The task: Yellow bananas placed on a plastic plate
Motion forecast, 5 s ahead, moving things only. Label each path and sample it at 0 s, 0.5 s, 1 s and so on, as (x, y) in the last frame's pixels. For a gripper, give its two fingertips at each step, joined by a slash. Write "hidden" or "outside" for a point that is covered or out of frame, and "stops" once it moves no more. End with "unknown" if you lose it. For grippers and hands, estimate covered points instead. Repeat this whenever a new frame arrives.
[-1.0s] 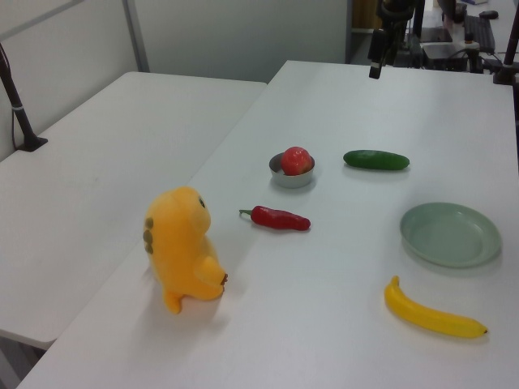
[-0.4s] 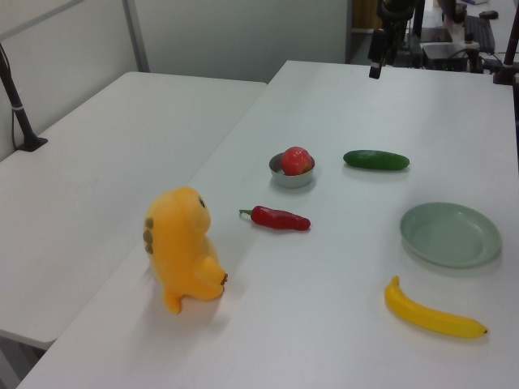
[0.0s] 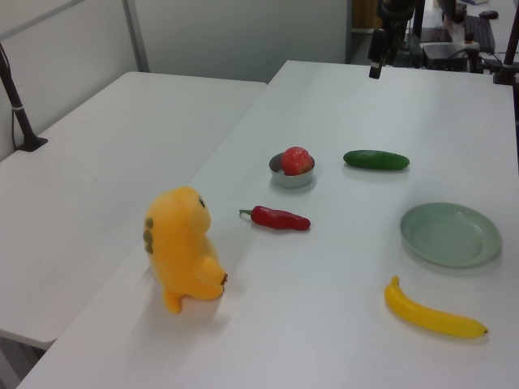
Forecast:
yellow banana: (430, 318) (430, 318) (430, 318) (430, 318) (430, 318) (430, 318) (430, 318) (430, 318) (426, 315) (412, 301) (406, 267)
gripper: (389, 66)/(374, 79) (388, 70)/(374, 82) (383, 90)/(368, 99) (406, 134)/(398, 149) (425, 188)/(420, 206) (426, 246)/(410, 268) (427, 279)/(411, 305) (416, 293)/(401, 320) (415, 305)/(407, 326) (399, 305)/(396, 315) (384, 265)/(379, 273)

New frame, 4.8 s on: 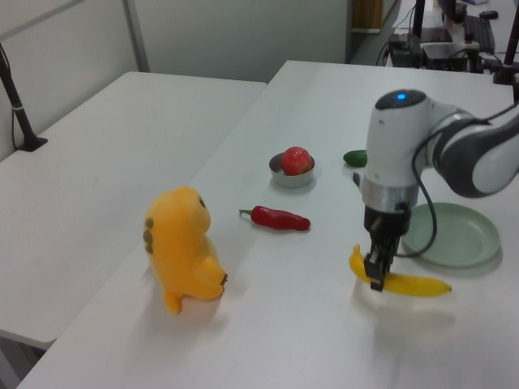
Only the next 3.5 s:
yellow banana: (395, 282) (432, 234) (443, 221) (451, 224) (448, 238) (446, 245) stops
gripper: (382, 281)/(377, 289) (417, 234)/(413, 243) (431, 221)/(426, 229) (440, 226)/(435, 234) (444, 215)/(432, 237) (424, 187)/(410, 211) (398, 107)/(380, 122) (390, 81)/(370, 93)

